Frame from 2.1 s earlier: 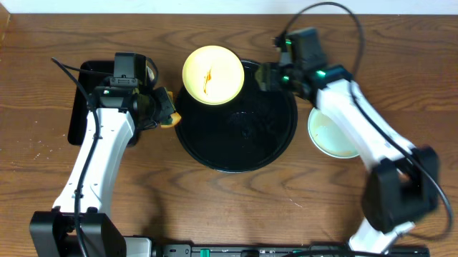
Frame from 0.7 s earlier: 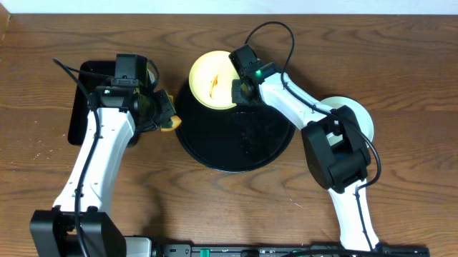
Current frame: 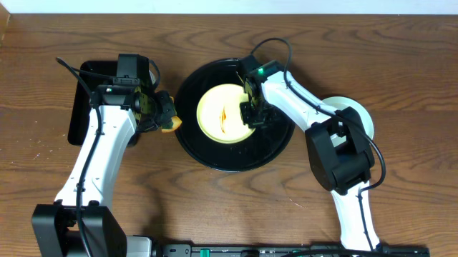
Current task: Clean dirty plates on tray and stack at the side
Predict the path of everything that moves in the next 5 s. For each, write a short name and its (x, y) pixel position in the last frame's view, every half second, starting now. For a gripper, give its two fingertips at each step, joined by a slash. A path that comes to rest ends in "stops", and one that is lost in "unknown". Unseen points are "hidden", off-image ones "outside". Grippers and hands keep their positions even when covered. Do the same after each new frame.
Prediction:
green and orange sponge: (170, 116) (179, 116) (189, 117) (199, 118) (212, 116) (224, 119) (221, 121) (213, 121) (215, 117) (218, 118) (215, 123)
robot's left gripper: (166, 115)/(167, 114) (166, 115)/(167, 114) (175, 113)/(177, 112) (197, 116)/(199, 116) (211, 113)/(213, 113) (223, 126)/(224, 126) (213, 116)/(215, 116) (204, 118)/(205, 117) (228, 113)/(230, 113) (207, 119)/(208, 118) (233, 122)/(234, 121)
robot's right gripper: (253, 129)/(260, 128) (256, 116)/(269, 114) (251, 115)/(256, 114) (251, 113)/(251, 113) stops

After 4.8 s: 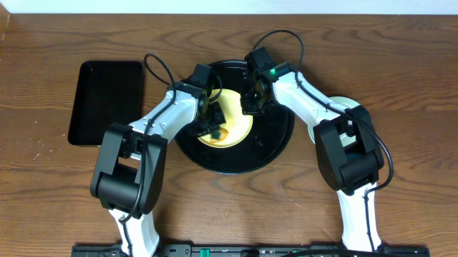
green and orange sponge: (215, 127) (214, 118) (210, 128) (219, 117) (225, 122) (205, 122) (180, 114) (174, 114) stops
robot's left gripper: (219, 129)/(220, 129) (216, 114)/(217, 113) (209, 133)/(211, 132) (216, 116)/(217, 116) (215, 133)/(217, 133) (207, 121)/(208, 121) (166, 102)/(168, 102) (168, 111)/(170, 110) stops
robot's right gripper: (249, 111)/(249, 111) (249, 111)/(249, 111) (249, 111)/(249, 111) (249, 111)/(249, 111) (249, 111)/(249, 111) (249, 111)/(249, 111) (247, 111)/(249, 111) (252, 111)/(252, 111) (264, 89)/(264, 89) (252, 97)/(255, 97) (245, 113)/(250, 112)

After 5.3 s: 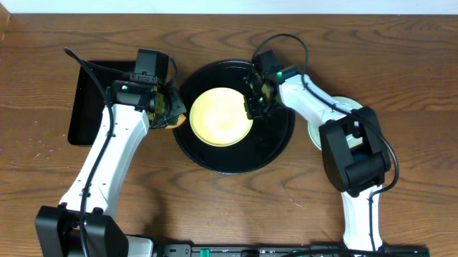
robot's right gripper: (250, 115)/(250, 115) (255, 111)/(255, 111) (254, 108)/(260, 108) (242, 106)/(253, 103) (243, 102)/(244, 102) (246, 101)/(246, 101) (260, 83)/(260, 83) (253, 93)/(255, 92) (257, 101)/(264, 100) (254, 107)/(254, 107) (251, 109)/(251, 109)

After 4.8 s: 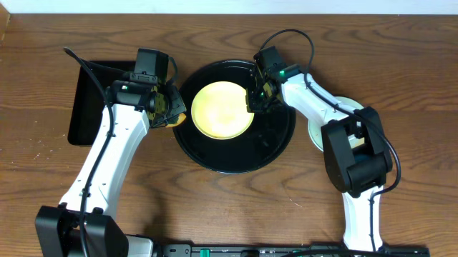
yellow plate: (223, 110) (223, 111) (225, 112) (233, 103) (248, 91) (262, 86) (264, 93) (254, 109) (244, 117) (239, 118) (239, 119)
robot's right gripper: (252, 108)/(252, 108) (251, 109)/(251, 109) (254, 108)/(254, 108) (260, 101)/(260, 101) (282, 81)/(282, 81) (280, 84)/(280, 84) (280, 83)/(280, 83) (277, 94)/(277, 94) (271, 115)/(271, 115) (263, 109)/(273, 108) (265, 115)/(275, 114)

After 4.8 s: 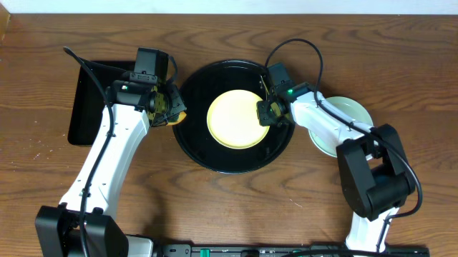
yellow plate: (238, 119) (241, 119) (243, 119) (251, 117) (282, 108) (320, 109) (356, 121) (347, 130) (341, 126) stops
green and orange sponge: (175, 111) (175, 112) (176, 113) (176, 114) (176, 114) (176, 114) (176, 114) (175, 113) (172, 112) (132, 102) (122, 104)
robot's left gripper: (169, 107)/(170, 107) (169, 107)/(170, 107) (170, 110)/(172, 109) (170, 111)/(172, 110) (170, 111)/(172, 110) (170, 111)/(172, 110) (170, 110)/(172, 110) (170, 110)/(172, 109) (169, 109)/(171, 109) (109, 93)/(115, 90) (88, 102)/(111, 91)
robot's right gripper: (263, 117)/(274, 116) (267, 117)/(273, 117) (272, 116)/(272, 116) (280, 103)/(280, 103) (306, 99)/(306, 99) (376, 115)/(376, 115) (389, 134)/(389, 134) (377, 132)/(386, 138) (351, 122)/(365, 128) (314, 115)/(332, 118) (312, 117)/(330, 120)

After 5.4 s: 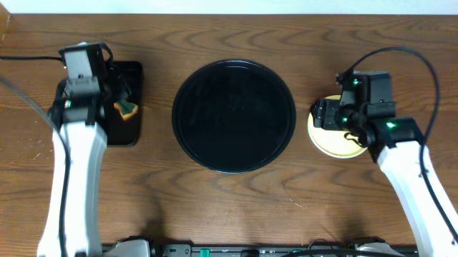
robot's left gripper: (85, 92)/(112, 79) (77, 92)/(108, 78) (77, 92)/(108, 78) (77, 92)/(108, 78) (77, 92)/(108, 78) (77, 92)/(108, 78) (77, 92)/(108, 78) (77, 92)/(108, 78) (76, 98)/(107, 84) (80, 151)/(110, 136) (100, 144)/(131, 136)
robot's right gripper: (311, 108)/(337, 110) (335, 91)/(378, 88) (357, 106)/(406, 106) (366, 115)/(411, 120) (340, 140)/(379, 141) (330, 146)/(368, 145) stops

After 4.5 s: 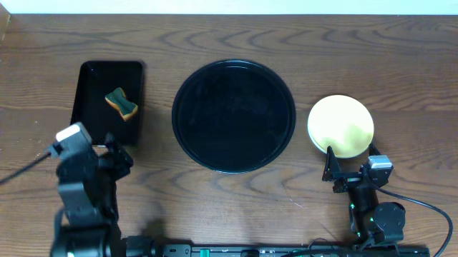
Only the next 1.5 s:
robot's left gripper: (80, 151)/(110, 136) (100, 144)/(131, 136) (117, 149)/(145, 144) (117, 149)/(145, 144)

